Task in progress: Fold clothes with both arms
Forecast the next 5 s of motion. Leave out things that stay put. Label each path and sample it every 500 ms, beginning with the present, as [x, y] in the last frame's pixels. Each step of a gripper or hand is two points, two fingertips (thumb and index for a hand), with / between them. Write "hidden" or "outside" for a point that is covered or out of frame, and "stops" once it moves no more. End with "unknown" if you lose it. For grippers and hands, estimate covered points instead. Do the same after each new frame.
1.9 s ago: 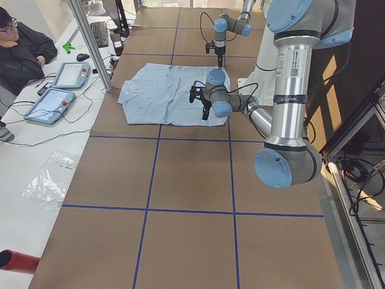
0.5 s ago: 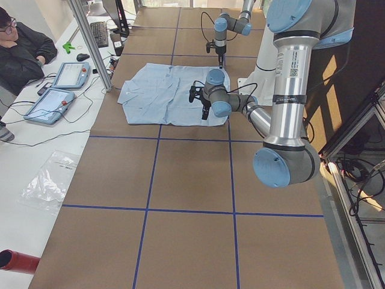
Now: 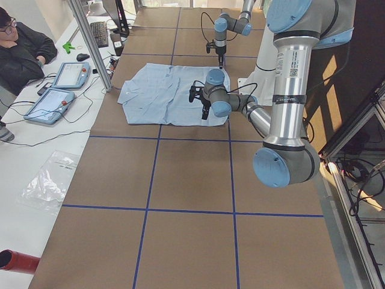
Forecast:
robot's left gripper: [203, 118]/[205, 105] [203, 119]/[205, 105] [204, 120]/[205, 107] [216, 121]/[216, 108] [220, 125]/[219, 114] [220, 127]/[219, 119] [219, 127]/[219, 122] [219, 126]/[219, 123] [219, 125]/[219, 125] [218, 125]/[218, 125] [215, 124]/[215, 123]
robot's right gripper: [221, 69]/[221, 67] [221, 69]/[221, 68] [221, 68]/[221, 68] [221, 66]/[221, 66] [220, 65]/[220, 65] [220, 64]/[220, 64] [219, 64]/[219, 64] [219, 64]/[219, 64] [219, 63]/[219, 63] [217, 62]/[217, 62] [214, 59]/[214, 59]

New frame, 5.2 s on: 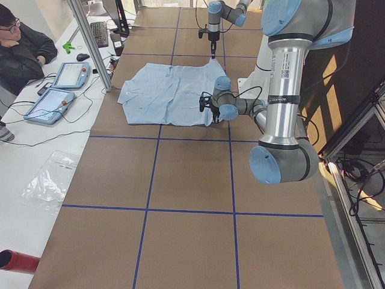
light blue shirt: [174, 95] [173, 94] [172, 94] [171, 93] [169, 93] [164, 92] [159, 92] [155, 92] stops
robot's left gripper: [213, 122]/[213, 122] [210, 118]/[210, 118] [208, 118]/[208, 117] [207, 118]/[207, 118] [202, 115]/[202, 114] [187, 106]/[187, 105] [168, 104]/[168, 104] [151, 100]/[151, 100] [138, 109]/[138, 108] [134, 112]/[134, 111] [133, 112]/[133, 112]
robot's right gripper: [213, 59]/[213, 59] [212, 58]/[212, 58] [209, 54]/[209, 54] [207, 53]/[207, 53] [204, 51]/[204, 51] [193, 49]/[193, 49] [177, 43]/[177, 43] [162, 43]/[162, 43] [153, 49]/[153, 49] stops

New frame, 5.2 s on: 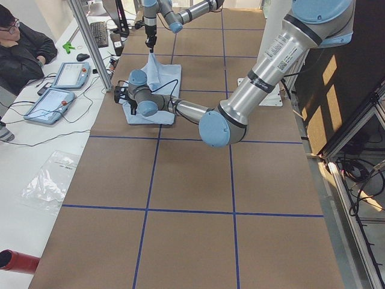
light blue shirt: [152, 93] [152, 94] [152, 95] [152, 95] [152, 95] [152, 95] [152, 94] [160, 87] [169, 80] [186, 78] [202, 75]
robot's left gripper: [133, 112]/[133, 112] [132, 117]/[133, 108] [133, 118]/[133, 105] [133, 117]/[133, 104] [133, 118]/[133, 104] [133, 119]/[134, 105] [133, 119]/[134, 105] [134, 118]/[134, 104] [136, 119]/[136, 105] [137, 120]/[138, 106] [139, 121]/[139, 107]
robot's right gripper: [152, 53]/[152, 53] [150, 55]/[153, 52] [162, 62]/[165, 56] [175, 66]/[178, 61] [177, 67]/[179, 63] [177, 67]/[179, 64] [179, 66]/[179, 66] [182, 62]/[182, 62] [198, 54]/[198, 54] [229, 50]/[229, 50] [251, 53]/[250, 52]

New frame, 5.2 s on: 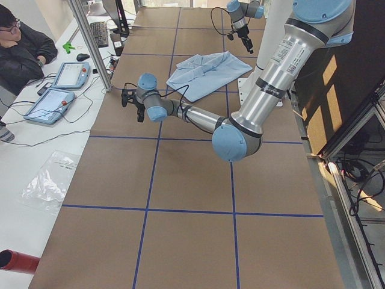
light blue shirt: [208, 74] [208, 74] [208, 74] [208, 74] [208, 74] [207, 75] [204, 76] [202, 77] [197, 79] [190, 82] [183, 84]
robot's left gripper: [139, 120]/[140, 106] [159, 109]/[158, 95] [185, 102]/[181, 90] [191, 103]/[188, 93] [194, 103]/[191, 94] [195, 103]/[192, 95] [193, 99]/[193, 99] [184, 98]/[184, 98] [158, 100]/[158, 100] [142, 96]/[142, 96] [139, 98]/[139, 98]
robot's right gripper: [252, 54]/[249, 52] [233, 51]/[231, 49] [216, 46]/[215, 45] [211, 46]/[211, 44] [211, 46]/[211, 44] [211, 46]/[210, 44] [210, 46]/[210, 44] [209, 47]/[209, 45] [208, 47]/[208, 45] [205, 46]/[206, 44] [204, 47]/[204, 45]

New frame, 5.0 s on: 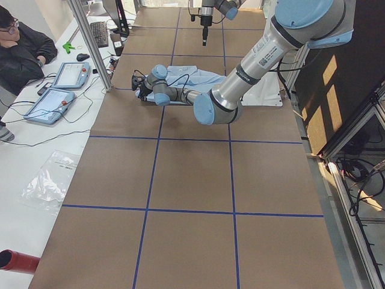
human hand on the right: [39, 60]/[43, 65] [39, 60]/[43, 65] [39, 60]/[43, 65] [39, 60]/[43, 65] [39, 60]/[43, 65] [34, 62]/[35, 67] [29, 65]/[27, 70] [24, 67]/[20, 72] stops
robot's left gripper: [139, 98]/[139, 98] [135, 99]/[135, 96] [140, 108]/[140, 94] [154, 109]/[153, 94] [156, 110]/[155, 95] [156, 110]/[155, 95] [156, 111]/[156, 96] [156, 110]/[156, 95] [156, 110]/[156, 95] stops
robot's right gripper: [204, 47]/[204, 45] [203, 49]/[203, 47] [200, 58]/[200, 53] [202, 72]/[200, 64] [213, 80]/[209, 72] [214, 82]/[210, 73] [214, 82]/[210, 73] [209, 75]/[204, 67] [206, 67]/[202, 58] [200, 71]/[195, 62] [193, 80]/[189, 72]

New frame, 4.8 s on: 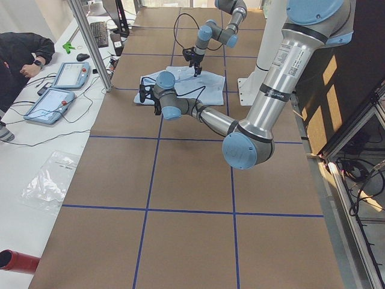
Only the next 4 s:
human hand on the right: [24, 67]/[20, 72] [24, 67]/[21, 72] [24, 67]/[21, 72] [25, 66]/[24, 71] [28, 66]/[28, 71] [30, 65]/[32, 70] stops
human hand on the left: outside outside [20, 74]/[17, 82] [22, 73]/[20, 81] [27, 71]/[25, 78] [32, 69]/[30, 76] stops
robot's left gripper: [156, 112]/[155, 97] [155, 114]/[155, 99] [155, 114]/[155, 99] [155, 113]/[154, 98] [154, 113]/[154, 98] [155, 111]/[154, 96] [169, 103]/[168, 89] [198, 97]/[195, 84] [216, 104]/[213, 93]
robot's right gripper: [195, 76]/[191, 67] [192, 81]/[187, 73] [189, 79]/[185, 71] [186, 76]/[182, 67] [180, 63]/[175, 54] [179, 56]/[174, 48] [183, 55]/[180, 49] [193, 56]/[191, 50] [198, 58]/[196, 52]

